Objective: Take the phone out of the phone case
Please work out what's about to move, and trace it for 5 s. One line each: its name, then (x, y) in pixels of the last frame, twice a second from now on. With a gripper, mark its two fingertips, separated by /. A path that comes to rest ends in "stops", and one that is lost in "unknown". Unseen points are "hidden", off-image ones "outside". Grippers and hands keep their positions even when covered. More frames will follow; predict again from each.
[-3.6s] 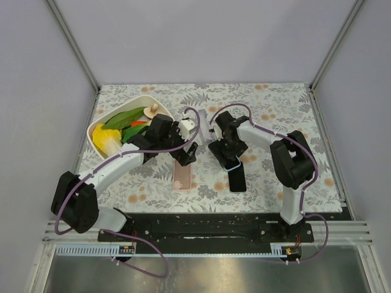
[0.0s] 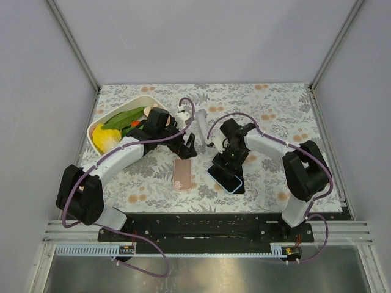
phone in light blue case: (225, 179) (225, 179) (225, 179) (225, 179) (224, 179) (224, 179) (224, 179) (225, 179) (224, 176) (219, 169) (215, 161)
left gripper: (184, 159)/(196, 153) (181, 158)/(194, 153) (174, 153)/(186, 145) (174, 153)/(186, 145) (174, 154)/(185, 145) (173, 154)/(185, 146) (173, 154)/(185, 146) (173, 154)/(185, 146) (175, 153)/(186, 145) (184, 150)/(191, 143) (193, 147)/(196, 140)
right gripper: (219, 175)/(235, 171) (214, 176)/(229, 171) (217, 182)/(230, 172) (217, 182)/(230, 172) (216, 183)/(229, 172) (216, 184)/(229, 173) (216, 185)/(229, 174) (217, 185)/(229, 173) (216, 182)/(229, 171) (213, 176)/(226, 165) (210, 169)/(222, 158)

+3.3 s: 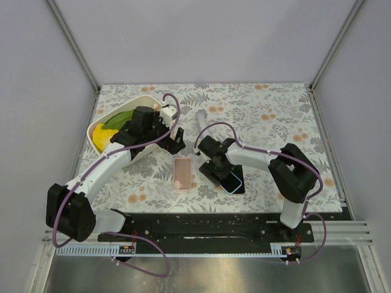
phone in light blue case: (225, 179) (225, 178) (221, 171) (216, 164) (213, 159) (212, 159) (208, 161) (197, 159) (193, 155) (194, 150) (195, 147)
left gripper: (173, 154)/(185, 146) (173, 154)/(185, 146) (181, 151)/(189, 144) (190, 148)/(195, 141) (195, 147)/(198, 140) (195, 148)/(198, 141) (194, 149)/(197, 145) (189, 152)/(188, 148) (186, 151)/(184, 147) (185, 147)/(184, 143) (187, 145)/(185, 141)
right gripper: (217, 185)/(229, 173) (217, 184)/(229, 173) (214, 178)/(227, 167) (211, 171)/(223, 160) (209, 167)/(221, 156) (209, 167)/(221, 156) (208, 165)/(218, 156) (216, 164)/(212, 154) (215, 164)/(210, 153) (206, 164)/(211, 152) (205, 161)/(211, 151)

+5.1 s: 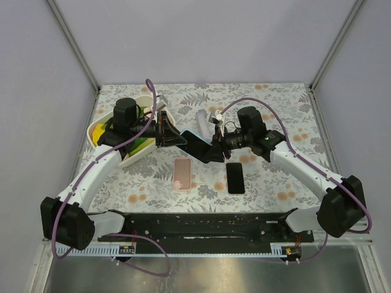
phone in light blue case: (195, 146) (193, 152) (191, 157) (192, 160) (194, 162) (196, 166) (199, 171) (201, 175) (203, 177) (203, 174) (205, 159)
left gripper: (187, 144)/(186, 140) (185, 149)/(184, 145) (183, 155)/(182, 150) (185, 157)/(184, 153) (186, 158)/(185, 154) (188, 161)/(188, 157) (192, 165)/(192, 160) (196, 167)/(197, 161) (197, 167)/(199, 161) (198, 163)/(201, 158) (199, 152)/(202, 148)
right gripper: (205, 160)/(211, 151) (208, 164)/(212, 153) (211, 168)/(213, 155) (210, 170)/(212, 158) (209, 173)/(212, 163) (210, 178)/(212, 168) (214, 184)/(213, 173) (217, 189)/(215, 178) (219, 191)/(215, 179) (216, 190)/(213, 178) (205, 185)/(207, 173)

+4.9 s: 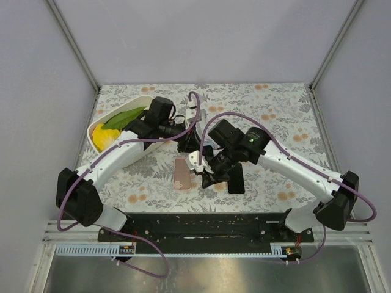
phone in light blue case: (206, 160) (196, 154) (196, 156) (196, 157) (195, 160) (200, 164) (203, 165) (204, 165) (204, 166) (202, 166) (194, 167)
left gripper: (199, 153)/(203, 148) (196, 149)/(195, 145) (195, 151)/(194, 146) (194, 152)/(193, 148) (193, 154)/(192, 150) (195, 160)/(195, 155) (200, 161)/(200, 155) (201, 162)/(201, 157) (201, 164)/(201, 158) (199, 165)/(200, 160) (193, 164)/(193, 159)
right gripper: (203, 187)/(206, 175) (214, 172)/(216, 160) (212, 172)/(214, 161) (211, 172)/(213, 163) (210, 174)/(211, 164) (215, 177)/(216, 168) (218, 177)/(217, 168) (218, 177)/(217, 168) (218, 176)/(216, 167) (217, 175)/(215, 166) (216, 175)/(213, 164)

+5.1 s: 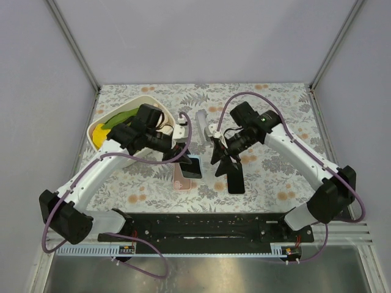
phone in light blue case: (191, 167) (197, 150) (200, 145) (203, 148) (203, 149) (200, 144) (198, 142) (199, 145) (200, 148) (201, 149) (202, 152)
left gripper: (191, 164)/(191, 159) (194, 144)/(192, 140) (198, 139)/(196, 135) (199, 142)/(198, 139) (199, 143)/(198, 139) (196, 138)/(194, 134) (193, 135)/(192, 131) (196, 137)/(195, 132) (202, 134)/(201, 129) (203, 135)/(202, 131) (203, 139)/(202, 135)
right gripper: (216, 175)/(212, 163) (206, 161)/(208, 145) (204, 157)/(208, 141) (204, 155)/(208, 141) (203, 157)/(208, 143) (203, 157)/(209, 145) (205, 156)/(210, 146) (206, 158)/(212, 148) (208, 159)/(213, 149) (209, 160)/(214, 150) (212, 162)/(214, 152)

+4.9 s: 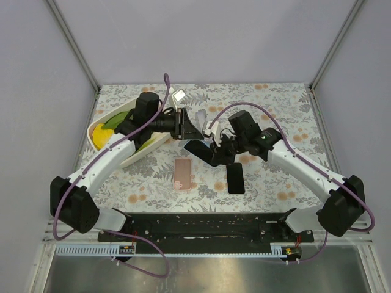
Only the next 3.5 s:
phone in light blue case: (202, 153) (203, 151) (198, 153) (197, 156) (198, 157) (200, 158) (204, 159) (205, 160)
left gripper: (203, 139)/(202, 135) (202, 136)/(201, 132) (197, 138)/(197, 134) (198, 147)/(197, 142) (201, 148)/(199, 144) (202, 148)/(201, 144) (205, 149)/(203, 145) (205, 151)/(203, 146)

